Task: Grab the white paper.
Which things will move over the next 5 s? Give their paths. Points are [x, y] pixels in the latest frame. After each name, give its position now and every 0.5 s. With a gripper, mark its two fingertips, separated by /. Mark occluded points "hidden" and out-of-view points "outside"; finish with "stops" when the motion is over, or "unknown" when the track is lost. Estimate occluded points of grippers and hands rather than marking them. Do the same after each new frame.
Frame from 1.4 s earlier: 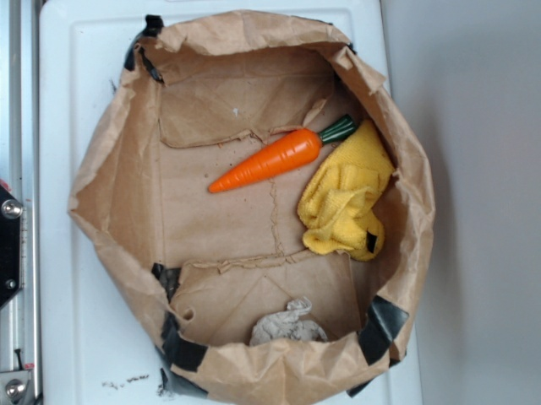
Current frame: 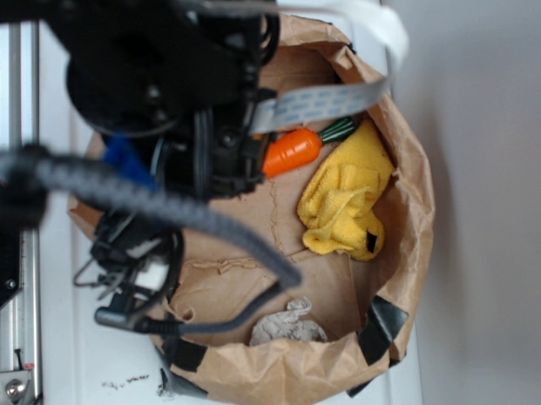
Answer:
crumpled white paper: [287, 327] [287, 327] [287, 327] [287, 327] [287, 327] [287, 327] [287, 327] [287, 332] [269, 338] [262, 343] hidden
black robot gripper: [203, 184]/[247, 160] [203, 184]/[247, 160] [232, 192]/[283, 165] [256, 214]/[307, 187] [279, 236]/[331, 209] [298, 253]/[350, 226] [298, 253]/[350, 226] [313, 250]/[353, 226] [273, 297]/[321, 278] [254, 335]/[304, 319] [270, 343]/[309, 329]

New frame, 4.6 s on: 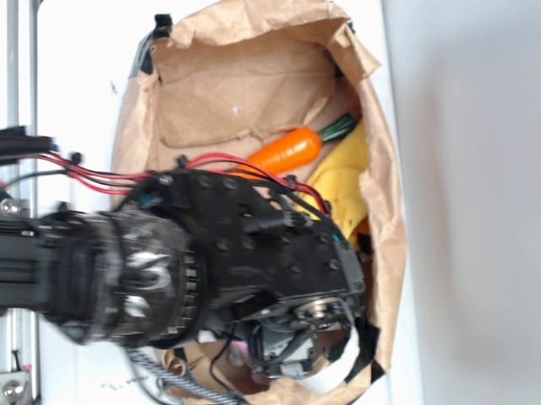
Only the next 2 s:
crumpled white paper: [262, 344] hidden [247, 339] [254, 231] [237, 196]
black robot gripper: [255, 339]/[304, 324] [265, 342]/[303, 329] [237, 337]/[269, 326] [240, 226]/[272, 214] [218, 191]/[250, 175]

